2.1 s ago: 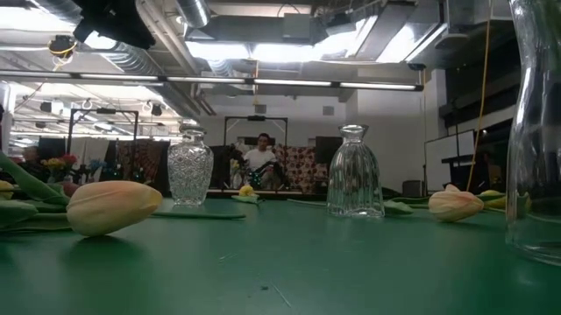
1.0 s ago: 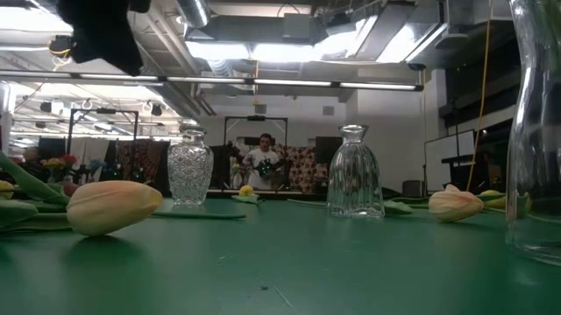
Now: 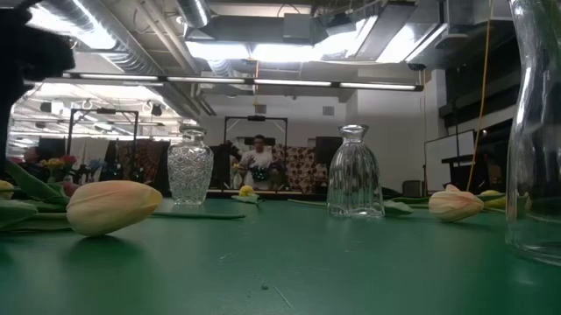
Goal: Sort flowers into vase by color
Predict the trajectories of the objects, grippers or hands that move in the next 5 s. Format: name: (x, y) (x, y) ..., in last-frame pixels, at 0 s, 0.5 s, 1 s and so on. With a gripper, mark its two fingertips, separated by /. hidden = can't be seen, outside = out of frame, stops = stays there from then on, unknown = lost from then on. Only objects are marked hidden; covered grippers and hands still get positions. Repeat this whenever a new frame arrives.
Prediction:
large peach tulip: (89, 213) (89, 213) (87, 213) (87, 213) (89, 213) (99, 211) stops
yellow tulip: (79, 201) (79, 201) (80, 201) (82, 201) (82, 200) (152, 176) (192, 136) (212, 92) (228, 53) (240, 104) (251, 201)
dark pink tulip: (48, 191) (48, 191) (46, 190) (45, 190) (48, 190) (86, 158) (121, 114) (154, 68) (164, 39) hidden hidden
robot's left gripper: outside outside/(12, 202) outside/(14, 208) outside/(10, 215) outside/(9, 231) (72, 178)/(73, 178) (137, 114)/(137, 114) (178, 61)/(178, 61) (213, 29)/(214, 29) outside outside

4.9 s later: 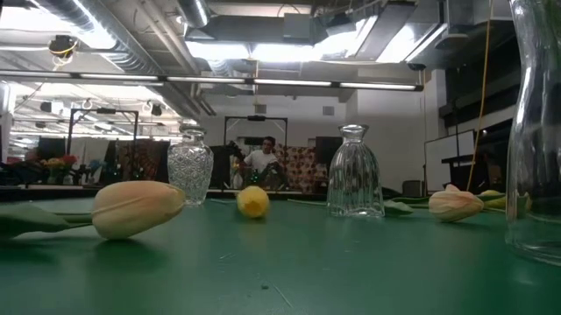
yellow tulip: (248, 201) (259, 199) stops

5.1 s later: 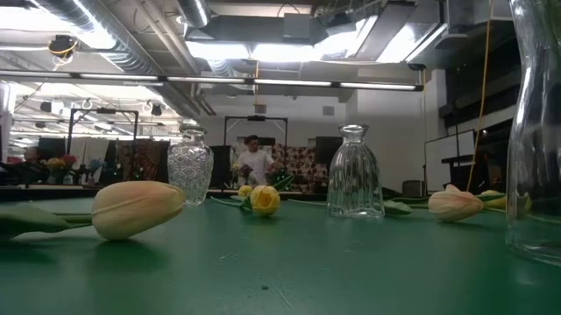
robot's right gripper: outside outside outside outside outside outside outside outside outside outside (520, 46)/(526, 75)

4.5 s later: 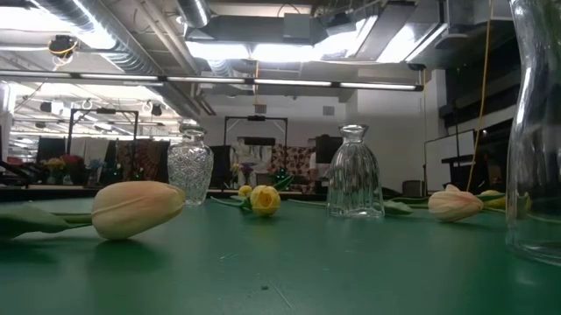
peach tulip: (430, 206) (430, 206) (430, 206) (430, 206) (430, 206) (430, 206) (428, 205) (424, 205) (397, 203) stops
yellow tulip: (465, 201) (465, 201) (465, 201) (465, 201) (465, 201) (465, 201) (466, 201) (469, 201) (486, 193) (462, 159) (410, 92)
pale pink tulip: (478, 200) (478, 200) (478, 200) (478, 200) (478, 200) (478, 200) (478, 200) (478, 200) (487, 201) stops
robot's left gripper: outside outside (190, 15)/outside (193, 27)/(196, 12) (191, 44)/(195, 31) (192, 44)/(196, 31) (191, 44)/(195, 31) (192, 44)/(196, 31) (192, 44)/(196, 32) (194, 43)/(198, 30) (218, 37)/(222, 25)
robot's right gripper: outside (520, 46)/(526, 75) (474, 125)/(487, 129) (448, 145)/(442, 140) (439, 151)/(430, 148) (433, 181)/(423, 174) (438, 191)/(426, 184) (435, 205)/(425, 197) (436, 203)/(436, 203) (409, 158)/(409, 158) (380, 96)/(380, 96)

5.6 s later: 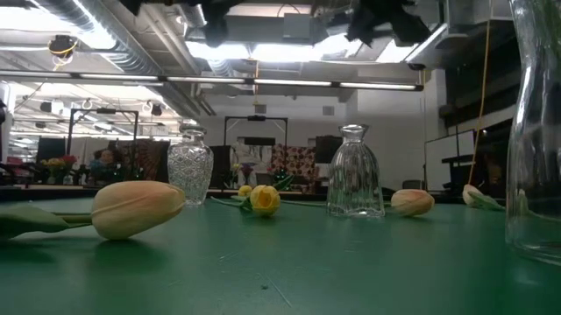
yellow tulip: (351, 0) (318, 2) (296, 3) (295, 1) (299, 1) (301, 0) (301, 0) (300, 1) (298, 0) (287, 0) (258, 4)
robot's left gripper: outside outside outside outside outside outside outside outside outside outside (287, 16)/(287, 16)
robot's right gripper: (348, 39)/(348, 39) (320, 8)/(319, 6) (293, 9)/(292, 7) (288, 6)/(288, 5) outside outside outside outside outside (280, 5)/outside outside

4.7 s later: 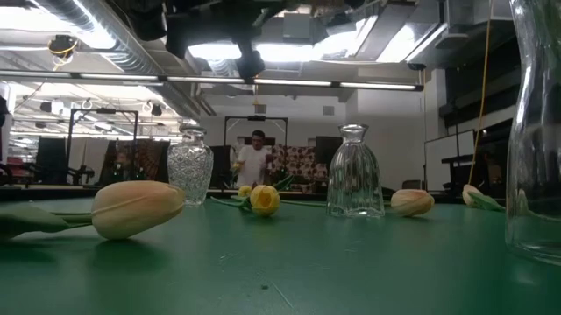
yellow tulip: (280, 0) (244, 7) (186, 16) (175, 32) (176, 40) (177, 45) (175, 62) (179, 85) stops
robot's left gripper: (286, 6)/(286, 6) (271, 27)/(271, 27) (207, 37)/(207, 37) (195, 60)/(195, 60) (190, 70)/(190, 70) (193, 76)/(193, 76) (189, 89)/(194, 85) (173, 112)/(179, 109) (163, 124)/(169, 120) (153, 132)/(160, 129) (153, 133)/(159, 129)
robot's right gripper: outside outside outside outside outside outside outside outside (349, 0)/(365, 12) (290, 76)/(307, 87) (263, 130)/(282, 134)

